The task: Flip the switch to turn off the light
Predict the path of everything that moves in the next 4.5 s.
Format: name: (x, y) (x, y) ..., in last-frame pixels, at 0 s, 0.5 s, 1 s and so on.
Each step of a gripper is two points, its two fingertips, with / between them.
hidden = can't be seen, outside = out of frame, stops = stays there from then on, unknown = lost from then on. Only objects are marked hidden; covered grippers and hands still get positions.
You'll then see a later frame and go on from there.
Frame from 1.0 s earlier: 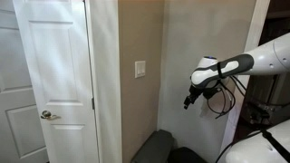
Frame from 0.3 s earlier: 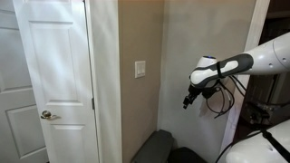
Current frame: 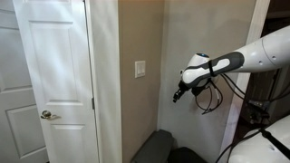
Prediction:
black robot gripper: (174, 102)/(174, 101) (164, 94)/(163, 93) (157, 83)/(156, 82) (150, 77)/(149, 76) (146, 75)/(145, 73) (145, 73)/(144, 72) (144, 72)/(144, 71) (154, 80)/(153, 78) (163, 88)/(162, 86) (163, 91)/(162, 89)

